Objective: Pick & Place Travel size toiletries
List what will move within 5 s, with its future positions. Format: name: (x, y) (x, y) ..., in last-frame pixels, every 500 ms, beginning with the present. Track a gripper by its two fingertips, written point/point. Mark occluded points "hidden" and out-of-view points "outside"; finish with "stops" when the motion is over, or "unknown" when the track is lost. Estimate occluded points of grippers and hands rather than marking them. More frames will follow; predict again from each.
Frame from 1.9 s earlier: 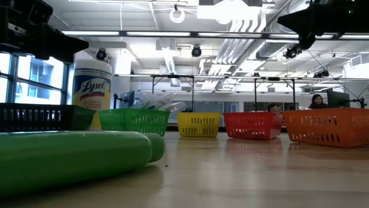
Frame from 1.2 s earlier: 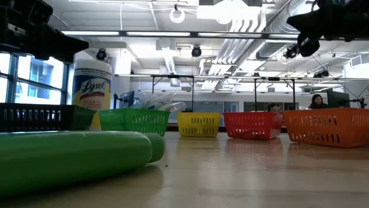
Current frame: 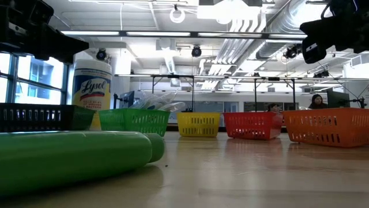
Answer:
green toiletry tube: (72, 160) (72, 160) (72, 160) (72, 160) (72, 160) (72, 160) (72, 160) (72, 160) (72, 160) (69, 155) (67, 151)
robot's left gripper: (87, 49)/(87, 49) (87, 49)/(87, 49) (100, 55)/(100, 55) (137, 52)/(137, 52) (151, 19)/(150, 10) (147, 65)/(146, 25) (117, 112)/(123, 58) (109, 146)/(121, 136) (109, 164)/(125, 166) (99, 175)/(103, 185) (93, 175)/(92, 185)
robot's right gripper: (303, 24)/(303, 24) (301, 35)/(301, 35) (298, 45)/(298, 45) (296, 46)/(296, 46) (300, 44)/(300, 44) stops

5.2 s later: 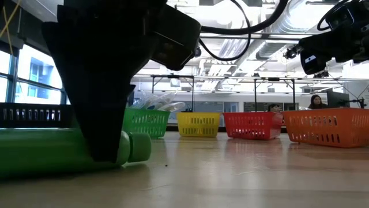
green toiletry tube: (66, 151) (94, 79) (108, 40) (122, 2) (108, 23) (94, 44) (80, 65) (78, 60) (77, 56) stops
robot's left gripper: (94, 175)/(92, 186) (141, 101)/(135, 96) outside outside (104, 20)/(100, 13) (91, 45)/(86, 39) (91, 62)/(87, 57) (90, 58)/(84, 53) (89, 54)/(83, 47) stops
robot's right gripper: (302, 43)/(302, 43) (302, 43)/(302, 43) (302, 42)/(302, 42) (302, 42)/(302, 42) (301, 41)/(301, 41) (301, 38)/(301, 38) (299, 41)/(299, 41) (299, 40)/(299, 40) (296, 40)/(296, 40) stops

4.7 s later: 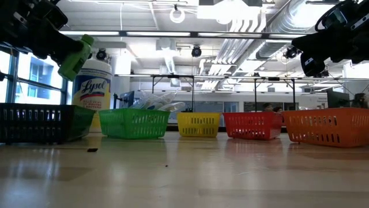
green toiletry tube: (76, 58) (78, 55) (80, 54) (80, 53) (80, 53) (80, 54) (80, 55) (86, 53) (95, 48) (108, 41) (126, 33)
robot's left gripper: (88, 56)/(82, 50) (90, 52)/(84, 46) (91, 51)/(85, 45) (92, 49)/(87, 42) (92, 50)/(86, 43) (91, 53)/(85, 47) (92, 53)/(87, 46) (96, 48)/(92, 41) (104, 49)/(100, 43) (114, 42)/(112, 35) (131, 34)/(131, 27)
robot's right gripper: (294, 42)/(294, 42) (294, 42)/(294, 42) (294, 46)/(294, 46) (294, 47)/(294, 47) (295, 48)/(295, 48) (295, 48)/(295, 48) (294, 48)/(294, 48) (293, 52)/(293, 52) stops

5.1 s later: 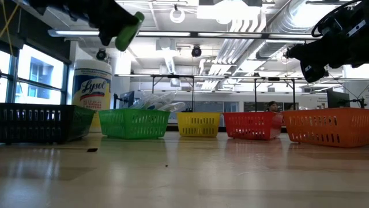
green toiletry tube: (129, 32) (152, 26) (165, 30) (171, 47) (179, 59) (181, 62) (188, 74) (195, 92) (196, 107) (197, 113) (200, 118)
robot's left gripper: (136, 32)/(135, 25) (157, 26)/(159, 18) (170, 27)/(173, 21) (173, 45)/(177, 40) (179, 57)/(183, 51) (181, 62)/(185, 56) (183, 72)/(188, 67) (194, 88)/(200, 84) (194, 103)/(200, 99) (194, 111)/(201, 107) (194, 114)/(203, 109)

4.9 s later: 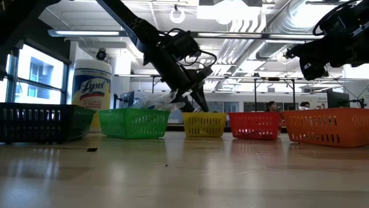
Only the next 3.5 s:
green toiletry tube: (199, 118) (201, 118) (201, 120) (204, 129) stops
robot's left gripper: (194, 114)/(202, 109) (193, 114)/(204, 107) (190, 112)/(201, 106) (183, 91)/(192, 85) (173, 54)/(176, 48) (156, 17)/(156, 16) (123, 12)/(122, 12) (98, 32)/(98, 32)

